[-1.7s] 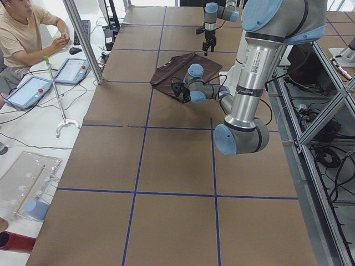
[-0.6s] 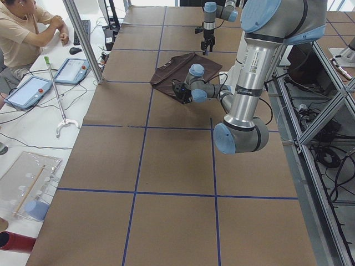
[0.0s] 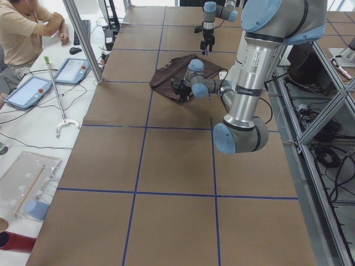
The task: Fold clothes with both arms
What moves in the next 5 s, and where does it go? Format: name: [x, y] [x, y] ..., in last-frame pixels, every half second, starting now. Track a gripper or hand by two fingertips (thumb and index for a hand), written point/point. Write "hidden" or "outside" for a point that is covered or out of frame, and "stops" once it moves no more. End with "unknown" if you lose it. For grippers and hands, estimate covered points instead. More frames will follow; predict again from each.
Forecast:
dark brown shirt: [185, 76] [176, 79] [167, 83] [161, 85] stops
hand on the left: [59, 17]/[63, 21] [60, 16]/[64, 20] [60, 16]/[65, 19] [60, 15]/[65, 19] [60, 15]/[64, 18] [62, 16]/[66, 19] [63, 26]/[67, 29] [65, 36]/[69, 39] stops
robot's left gripper: [181, 101]/[181, 100] [159, 97]/[159, 96] [130, 91]/[130, 90] [129, 88]/[128, 83] [143, 93]/[140, 81] [146, 94]/[143, 81] [146, 94]/[143, 82] [146, 93]/[144, 81] [148, 90]/[145, 78] stops
robot's right gripper: [204, 55]/[210, 52] [202, 55]/[208, 52] [197, 54]/[204, 52] [192, 56]/[199, 55] [190, 68]/[195, 63] [193, 74]/[193, 67] [195, 74]/[193, 66] [195, 66]/[193, 58] [193, 64]/[192, 56] [189, 70]/[195, 65] [189, 71]/[194, 69]

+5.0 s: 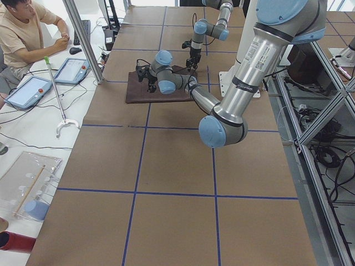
hand on the left: [65, 38]/[69, 40] [66, 38]/[70, 40] [67, 38]/[70, 40] [67, 38]/[70, 40] [67, 38]/[70, 40] [66, 38]/[70, 40] [66, 38]/[70, 40] [66, 38]/[70, 40] [59, 33]/[62, 34] [48, 23]/[49, 23] [36, 13]/[35, 12]
robot's left gripper: [148, 91]/[145, 78] [148, 91]/[145, 78] [148, 91]/[145, 78] [148, 91]/[145, 78] [148, 92]/[145, 79] [150, 92]/[146, 79] [175, 90]/[170, 78] [195, 97]/[189, 87] [201, 101]/[196, 92] [200, 101]/[198, 96] [200, 95]/[200, 95]
robot's right gripper: [189, 71]/[194, 69] [189, 72]/[194, 69] [189, 73]/[194, 70] [190, 73]/[194, 71] [191, 73]/[192, 72] [191, 71]/[192, 71] [192, 69]/[193, 69] [194, 69]/[194, 69] stops

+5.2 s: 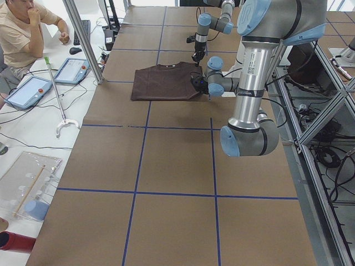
dark brown shirt: [168, 82] [166, 80] [163, 79] [161, 80] stops
hand on the left: [33, 10]/[31, 8] [32, 10]/[30, 8] [30, 11]/[28, 9] [24, 13]/[19, 10] [18, 14]/[11, 11] [18, 14]/[11, 11] [18, 14]/[11, 11] [19, 15]/[13, 13] [28, 27]/[25, 27] [36, 39]/[36, 40] [43, 49]/[45, 51]
robot's left gripper: [201, 90]/[201, 90] [197, 75]/[197, 75] [175, 72]/[175, 71] [156, 81]/[156, 80] [133, 93]/[131, 85] [137, 100]/[138, 88] [126, 127]/[134, 115] [114, 160]/[126, 145] [134, 175]/[141, 157] [143, 181]/[149, 162] [140, 177]/[147, 159]
robot's right gripper: [198, 66]/[198, 66] [196, 57]/[196, 57] [175, 55]/[175, 54] [158, 61]/[159, 61] [136, 61]/[142, 61] [138, 53]/[147, 51] [148, 32]/[152, 28] [158, 10]/[159, 6] [170, 9]/[170, 5] stops

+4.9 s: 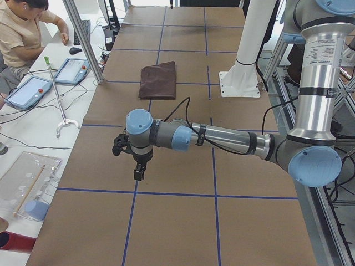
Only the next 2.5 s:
robot's left gripper: [142, 180]/[149, 161] [138, 172]/[146, 154] [139, 172]/[146, 155] [139, 170]/[146, 152] stops

